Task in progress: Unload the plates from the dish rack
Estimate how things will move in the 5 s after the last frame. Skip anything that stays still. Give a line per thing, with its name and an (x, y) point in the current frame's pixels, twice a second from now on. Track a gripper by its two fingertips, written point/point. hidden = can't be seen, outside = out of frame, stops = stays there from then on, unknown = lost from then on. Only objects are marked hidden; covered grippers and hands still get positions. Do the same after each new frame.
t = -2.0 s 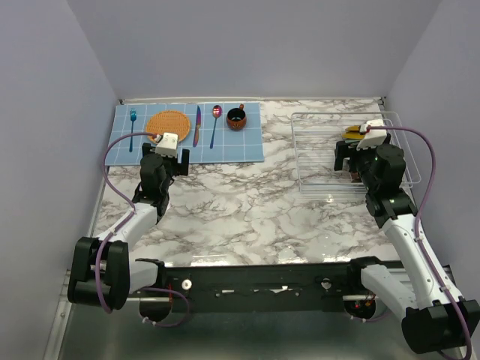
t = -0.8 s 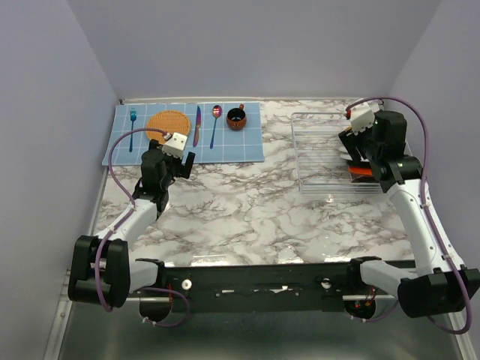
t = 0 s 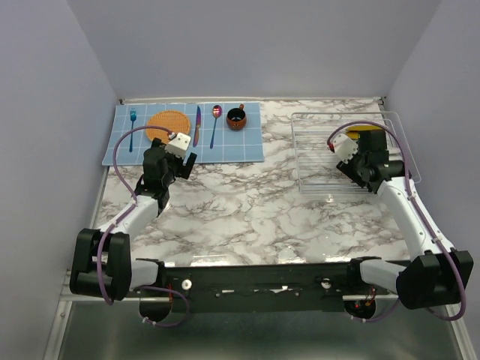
robot's right gripper: (362, 176)/(373, 163) (370, 170)/(381, 158) (374, 168)/(382, 157) (379, 165)/(386, 155) (380, 161)/(387, 151) (383, 155)/(386, 150) (384, 153)/(386, 150) (387, 163)/(389, 160) (390, 160)/(392, 158) (395, 159)/(397, 157) (401, 159)/(403, 156)

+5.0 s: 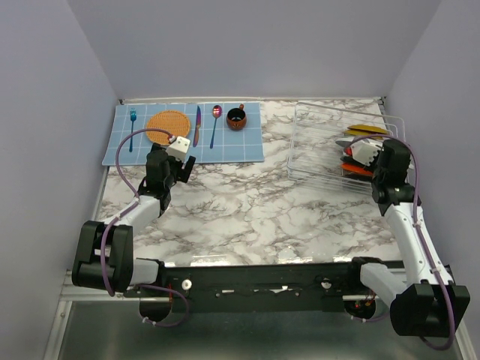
white plate with dark blue stripes: (364, 146) (364, 147) (364, 148) (363, 140) (342, 140) (309, 150) (285, 162) (273, 164) (266, 165) (263, 161) (261, 162)
robot's left gripper: (161, 156)/(184, 164) (161, 156)/(184, 164) (161, 157)/(184, 165) (161, 156)/(184, 164) (161, 154)/(185, 162) (179, 143)/(199, 154) (213, 140)/(218, 152) (234, 146)/(234, 159) (243, 150)/(242, 160) (245, 156)/(245, 157) (243, 157)/(243, 158)
robot's right gripper: (401, 159)/(403, 156) (404, 166)/(406, 163) (406, 173)/(408, 171) (410, 153)/(413, 151) (369, 157)/(372, 155) (332, 161)/(334, 160) (307, 169)/(308, 167) (293, 171)/(294, 169) (290, 171)/(291, 170) (285, 170)/(286, 168) (284, 171)/(285, 170)

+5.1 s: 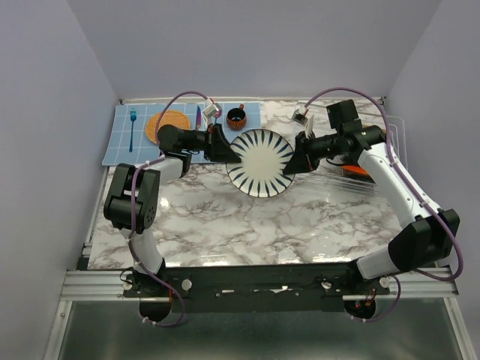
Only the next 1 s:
white plate with dark blue stripes: (260, 163) (255, 161) (247, 160)
robot's left gripper: (242, 157)/(241, 158) (236, 155)/(235, 156) (228, 152)/(228, 153)
robot's right gripper: (284, 171)/(285, 170) (279, 169)/(280, 168) (271, 167)/(272, 166)

